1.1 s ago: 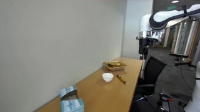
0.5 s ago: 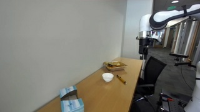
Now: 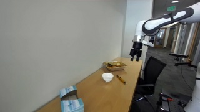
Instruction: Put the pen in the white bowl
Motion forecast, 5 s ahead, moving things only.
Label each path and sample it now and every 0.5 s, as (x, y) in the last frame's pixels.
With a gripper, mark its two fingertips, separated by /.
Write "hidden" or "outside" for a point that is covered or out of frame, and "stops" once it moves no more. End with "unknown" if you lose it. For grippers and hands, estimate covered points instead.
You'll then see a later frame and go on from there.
orange pen: (122, 79) (122, 79) (122, 79) (122, 79) (121, 76) (120, 72) (118, 69) (113, 70) (110, 70) (108, 71) (107, 73)
gripper: (137, 61)/(132, 61) (130, 71)/(124, 71) (127, 75)/(121, 76) (125, 78)/(121, 79) (124, 80)/(122, 81) (122, 77)/(121, 78) (119, 68)/(117, 68) (113, 70)/(111, 70) (111, 73)/(110, 73) (109, 72)/(107, 72) (108, 74)/(106, 74)

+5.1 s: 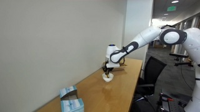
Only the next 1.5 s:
gripper: (108, 74)/(106, 74) (109, 69)/(103, 70) (121, 60)/(116, 62) (123, 58)/(120, 61)

